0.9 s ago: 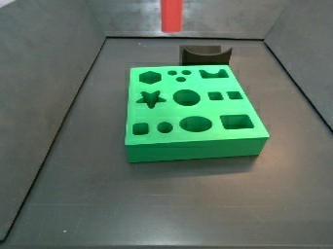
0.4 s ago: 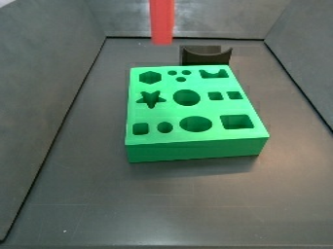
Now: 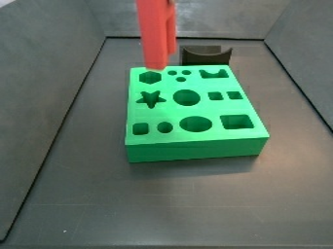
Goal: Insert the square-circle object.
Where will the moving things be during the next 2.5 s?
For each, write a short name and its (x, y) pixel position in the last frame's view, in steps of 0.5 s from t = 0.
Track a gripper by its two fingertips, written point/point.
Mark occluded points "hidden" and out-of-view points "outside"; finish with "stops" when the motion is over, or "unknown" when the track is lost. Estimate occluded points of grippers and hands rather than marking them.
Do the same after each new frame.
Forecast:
red square-circle peg: (156, 23) (149, 45) (144, 62) (145, 83) (153, 98) (154, 97)
gripper: outside (169, 36)/(145, 30) (161, 59)/(146, 49) (155, 85)/(149, 72) (161, 102)/(159, 87) (160, 103)/(160, 88)

